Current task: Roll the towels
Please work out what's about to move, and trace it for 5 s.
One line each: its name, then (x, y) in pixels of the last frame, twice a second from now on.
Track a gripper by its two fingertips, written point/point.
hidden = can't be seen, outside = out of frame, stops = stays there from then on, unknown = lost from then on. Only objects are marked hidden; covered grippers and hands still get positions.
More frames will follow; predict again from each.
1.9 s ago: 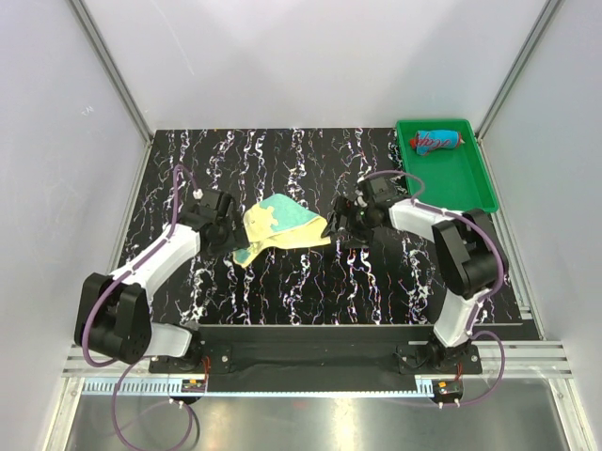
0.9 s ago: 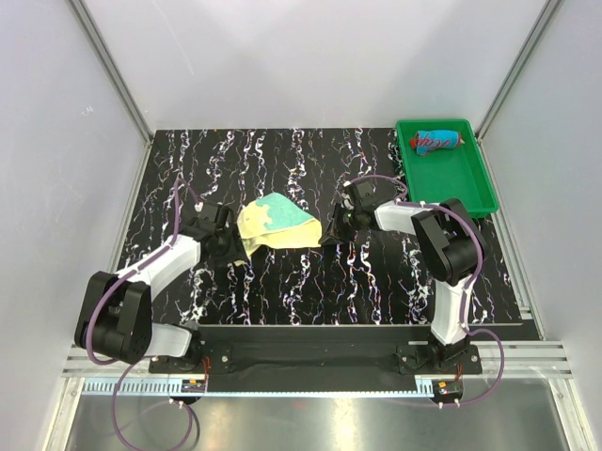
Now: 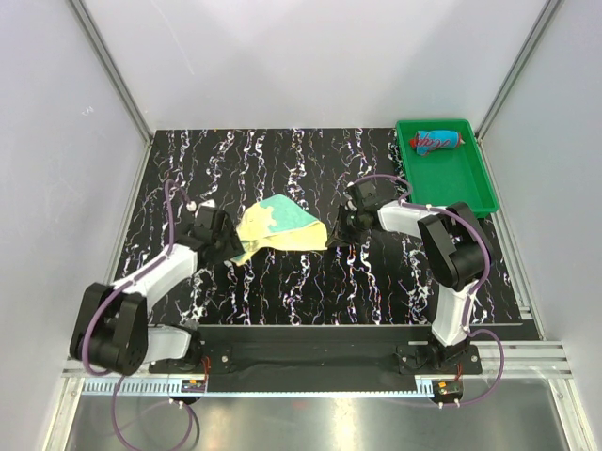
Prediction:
yellow and teal hippo towel: (278, 227) (279, 226) (277, 229) (290, 247) (300, 265) (301, 259) (300, 243) stops
left gripper: (233, 258)/(244, 251) (235, 253)/(240, 248) (226, 217)/(229, 213) (222, 233)/(224, 228) (223, 246)/(226, 242) (241, 229)/(245, 227) (242, 206)/(253, 209) (225, 211)/(247, 216) (223, 239)/(245, 241) stops
right gripper: (325, 244)/(328, 247) (325, 245)/(328, 248) (349, 217)/(351, 220) (374, 227)/(377, 231) (388, 235)/(391, 239) (373, 218)/(376, 221) (367, 200)/(377, 205) (370, 215)/(391, 224) (369, 244)/(389, 254) (366, 234)/(388, 243) (365, 220)/(391, 227)

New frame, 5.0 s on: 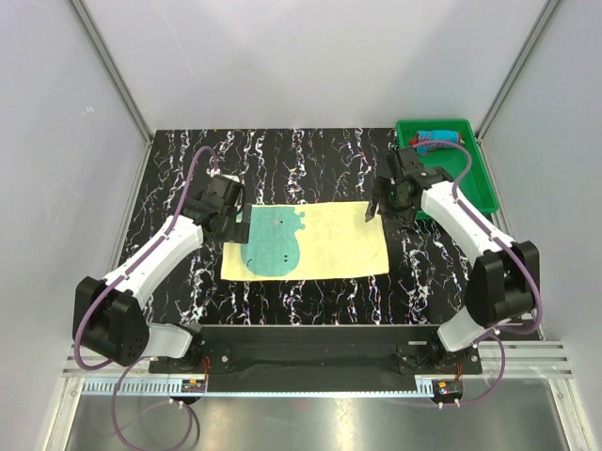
yellow and teal hippo towel: (304, 241) (304, 241) (304, 241) (304, 241) (304, 241) (304, 241) (303, 241) (303, 236) (302, 231) (302, 226) (303, 222)
left gripper: (222, 241)/(245, 242) (215, 256)/(235, 250) (212, 273)/(230, 261) (216, 283)/(230, 270) (220, 280)/(226, 275) (220, 279)/(223, 276) (219, 279)/(223, 276) (219, 264)/(222, 261) (218, 244)/(222, 242) (219, 226)/(222, 223) (222, 210)/(226, 207)
right gripper: (366, 220)/(391, 227) (368, 238)/(394, 247) (369, 248)/(394, 259) (369, 249)/(394, 259) (370, 248)/(394, 258) (376, 261)/(393, 271) (380, 268)/(387, 273) (379, 256)/(383, 259) (377, 238)/(381, 241) (377, 224)/(381, 227) (379, 216)/(383, 219)

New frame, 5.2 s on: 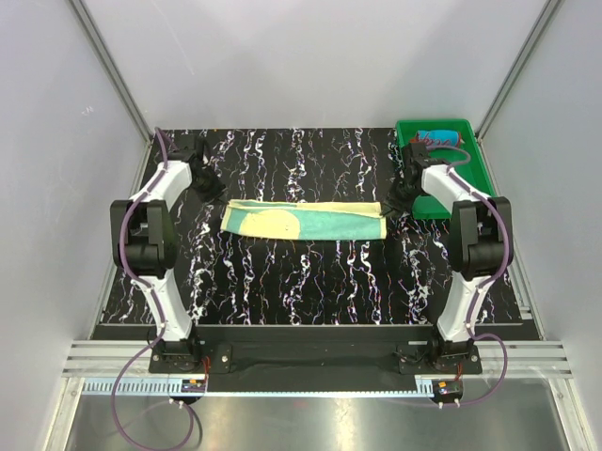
yellow and teal hippo towel: (304, 221) (305, 216) (303, 215) (303, 215) (303, 215) (303, 215) (305, 216) (309, 217) (297, 218) (288, 216) (280, 216)
left gripper: (224, 203)/(228, 200) (224, 201)/(228, 198) (207, 208)/(232, 183) (200, 196)/(228, 176) (223, 215)/(248, 209) (220, 226)/(240, 226) (220, 226)/(240, 226) (216, 226)/(238, 224) (215, 226)/(238, 223) (211, 226)/(232, 222) (207, 225)/(229, 221)
right gripper: (380, 212)/(384, 215) (382, 205)/(386, 208) (381, 179)/(400, 200) (391, 191)/(410, 209) (375, 225)/(393, 235) (374, 228)/(386, 236) (378, 231)/(382, 235) (383, 230)/(387, 233) (364, 210)/(368, 212) (315, 199)/(319, 201) (279, 199)/(284, 200)

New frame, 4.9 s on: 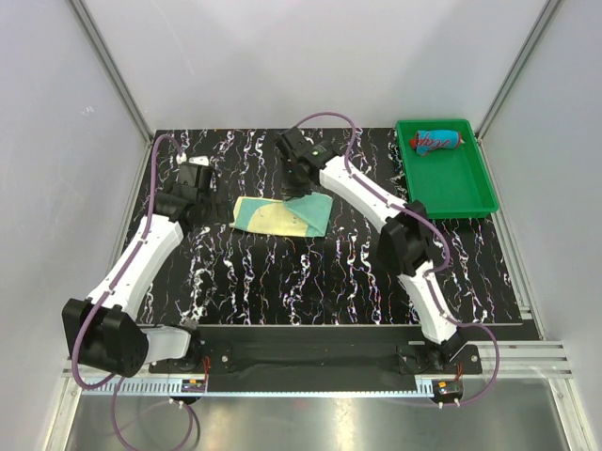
yellow and teal hippo towel: (281, 216) (276, 215) (272, 216) (269, 217) (268, 217) (268, 217) (268, 217) (268, 217) (264, 216) (257, 216) (257, 216)
left gripper: (209, 225)/(230, 222) (203, 225)/(225, 220) (201, 224)/(223, 219) (201, 224)/(223, 219) (201, 224)/(223, 219) (201, 224)/(223, 219) (228, 228)/(249, 229) (240, 221)/(266, 218) (226, 221)/(251, 214) (216, 214)/(248, 205) (205, 215)/(233, 208)
right gripper: (284, 198)/(289, 199) (264, 200)/(269, 201) (250, 204)/(255, 205) (243, 212)/(248, 213) (233, 214)/(248, 218) (240, 221)/(262, 223) (295, 211)/(309, 214) (293, 220)/(306, 222) (312, 236)/(319, 241) (310, 236)/(317, 242) (285, 234)/(299, 242)

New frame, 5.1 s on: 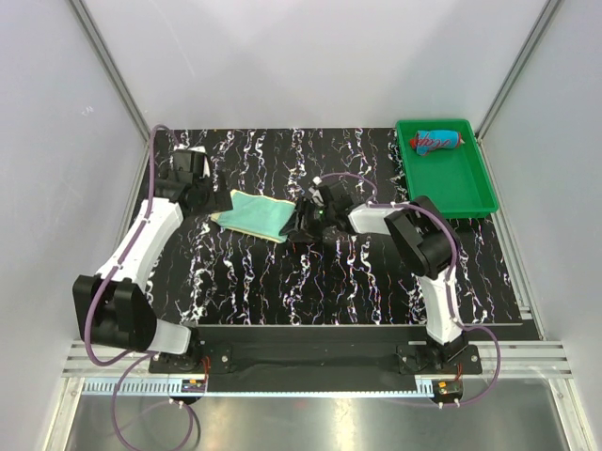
yellow and teal hippo towel: (257, 216) (262, 219) (277, 227) (284, 231) (284, 231) (286, 231) (292, 237) (305, 248) (309, 251) stops
left gripper: (203, 215)/(229, 209) (216, 223)/(241, 220) (263, 244)/(284, 248) (316, 271)/(332, 262) (325, 273)/(339, 260) (325, 270)/(340, 260) (326, 270)/(336, 265) (320, 275)/(328, 275) (318, 276)/(327, 277) stops
right gripper: (280, 233)/(295, 241) (294, 236)/(303, 242) (340, 235)/(357, 242) (372, 243)/(392, 251) (371, 248)/(391, 256) (372, 250)/(393, 258) (376, 245)/(397, 253) (360, 244)/(377, 251) (344, 248)/(356, 252) (332, 256)/(340, 258) (342, 257)/(349, 259)

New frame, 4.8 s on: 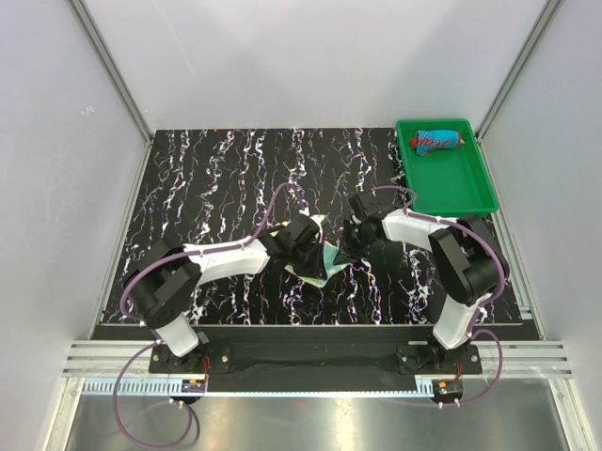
left gripper: (317, 276)/(325, 278) (313, 278)/(321, 279) (310, 280)/(319, 281) (307, 280)/(314, 279) (306, 280)/(313, 277) (306, 279)/(312, 276) (292, 272)/(304, 269) (283, 267)/(299, 263) (311, 287)/(324, 277) stops
right gripper: (334, 262)/(340, 263) (352, 252)/(359, 253) (363, 232)/(374, 237) (349, 248)/(358, 252) (330, 257)/(336, 261) (323, 259)/(328, 262) stops

